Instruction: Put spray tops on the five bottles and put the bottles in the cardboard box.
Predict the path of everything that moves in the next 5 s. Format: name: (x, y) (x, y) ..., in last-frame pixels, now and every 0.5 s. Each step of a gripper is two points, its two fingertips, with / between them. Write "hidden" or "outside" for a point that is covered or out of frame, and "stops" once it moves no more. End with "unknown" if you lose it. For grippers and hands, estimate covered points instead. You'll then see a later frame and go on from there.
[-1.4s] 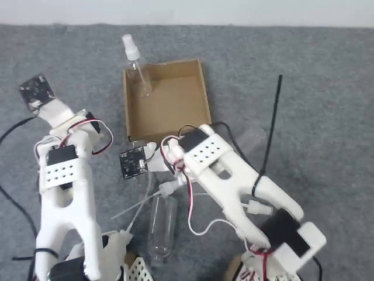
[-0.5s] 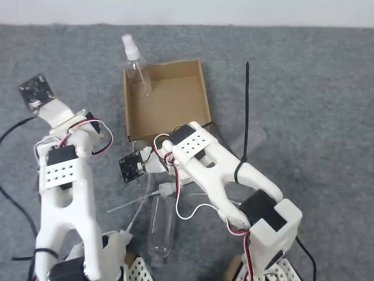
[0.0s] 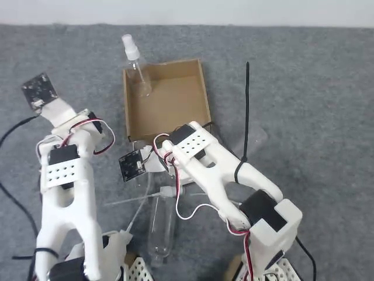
right gripper: (176, 186)/(172, 160) (176, 184)/(173, 159) (176, 183)/(174, 159) (175, 181)/(175, 159) (175, 180)/(175, 157) (174, 176)/(175, 153) (172, 169)/(176, 146) (169, 162)/(180, 141) (171, 162)/(187, 141) (177, 165)/(198, 144) (182, 161)/(206, 140)

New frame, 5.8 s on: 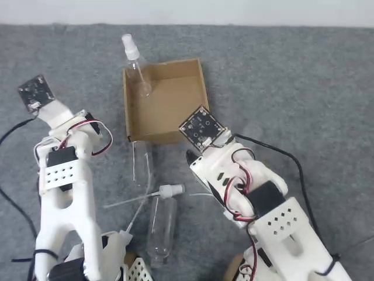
clear plastic bottle: hidden hidden (244, 125) (246, 124) (257, 120) (271, 117) (276, 116) stops
left gripper: (74, 157)/(93, 144) (74, 157)/(92, 143) (73, 156)/(92, 142) (78, 151)/(100, 142) (106, 152)/(131, 152) (142, 162)/(164, 171) (155, 174)/(171, 192) (158, 180)/(170, 204) (159, 179)/(171, 203) (168, 181)/(177, 204) (163, 180)/(169, 193)
right gripper: (188, 150)/(215, 132) (205, 137)/(235, 124) (222, 124)/(254, 116) (228, 120)/(262, 113) (239, 114)/(273, 111) (252, 109)/(287, 108) (258, 107)/(293, 107) stops

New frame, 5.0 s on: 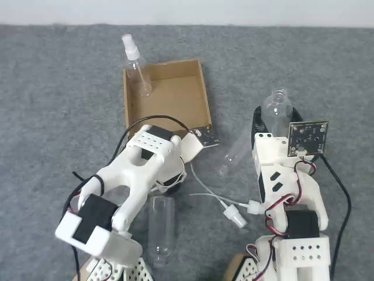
clear plastic bottle: (276, 116) (276, 116) (274, 116) (272, 116) (271, 117) (265, 118) (258, 119) (238, 125) (219, 133) (207, 140) (203, 143)
white spray top with tube: (154, 188) (154, 186) hidden hidden hidden (166, 156) (155, 150) (138, 144) (127, 141) (120, 140) (116, 139)
left gripper: (163, 180)/(169, 193) (164, 179)/(169, 190) (163, 175)/(169, 185) (161, 169)/(169, 178) (159, 166)/(169, 175) (157, 160)/(171, 166) (147, 147)/(164, 151) (131, 138)/(150, 139) (119, 133)/(139, 134) (111, 131)/(131, 130) (106, 131)/(127, 127)
right gripper: (258, 107)/(293, 107) (258, 107)/(293, 107) (257, 107)/(292, 107) (254, 107)/(289, 106) (253, 107)/(288, 106) (247, 109)/(282, 107) (239, 112)/(274, 108) (220, 121)/(251, 111) (201, 133)/(228, 116) (190, 141)/(214, 122) (185, 145)/(209, 124)

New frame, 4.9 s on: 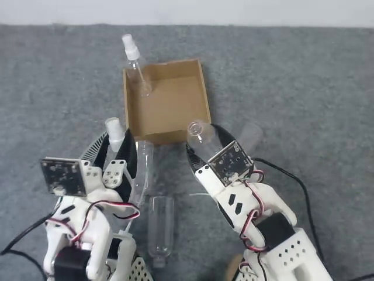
clear plastic bottle: (205, 142) (197, 147) (196, 146) (187, 156) (175, 169) (172, 173) stops
white spray top with tube: (118, 140) (109, 137) (99, 128) (91, 129) (79, 130) (90, 129) (98, 127) (102, 127) (105, 128) (108, 130) (110, 132)
left gripper: (108, 131)/(129, 128) (96, 130)/(119, 123) (83, 121)/(106, 111) (73, 122)/(95, 110) (59, 126)/(79, 109) (70, 124)/(93, 109) (79, 121)/(103, 109) (83, 120)/(107, 108) (87, 121)/(111, 109) (91, 122)/(114, 112) (95, 124)/(118, 115)
right gripper: (187, 143)/(211, 124) (178, 149)/(202, 128) (178, 148)/(200, 126) (168, 159)/(189, 136) (157, 175)/(174, 149) (153, 179)/(170, 153) stops

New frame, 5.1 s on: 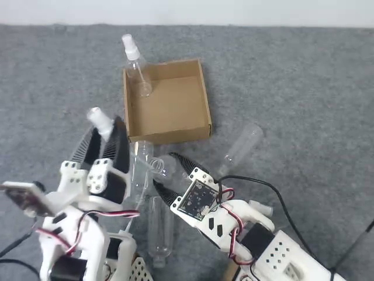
clear plastic bottle: (172, 173) (177, 167) (177, 167) (178, 167) (180, 166) (182, 165) (185, 163) stops
white spray top with tube: (111, 132) (130, 136) (133, 137) (145, 140) (152, 146) (160, 151) (165, 153) stops
left gripper: (96, 125)/(119, 116) (115, 125)/(138, 122) (118, 126)/(142, 122) (131, 128)/(154, 126) (139, 130)/(162, 131) (147, 132)/(169, 136) (140, 129)/(169, 135) (124, 127)/(157, 129) (116, 126)/(149, 126) (99, 126)/(131, 122) (97, 126)/(128, 120)
right gripper: (153, 179)/(169, 153) (159, 173)/(176, 147) (159, 173)/(176, 147) (159, 173)/(176, 147) (160, 172)/(177, 146) (162, 171)/(179, 145) (164, 168)/(182, 143) stops

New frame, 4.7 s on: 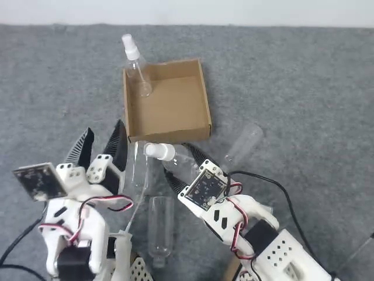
white spray top with tube: (165, 153) (165, 152) (169, 151) (173, 154) (177, 159) stops
left gripper: (89, 127)/(120, 119) (103, 126)/(132, 121) (122, 127)/(151, 126) (134, 129)/(164, 131) (139, 132)/(168, 136) (139, 134)/(168, 137) (120, 131)/(149, 130) (99, 130)/(128, 125) (97, 132)/(126, 127) (99, 134)/(127, 130) (102, 137)/(129, 134)

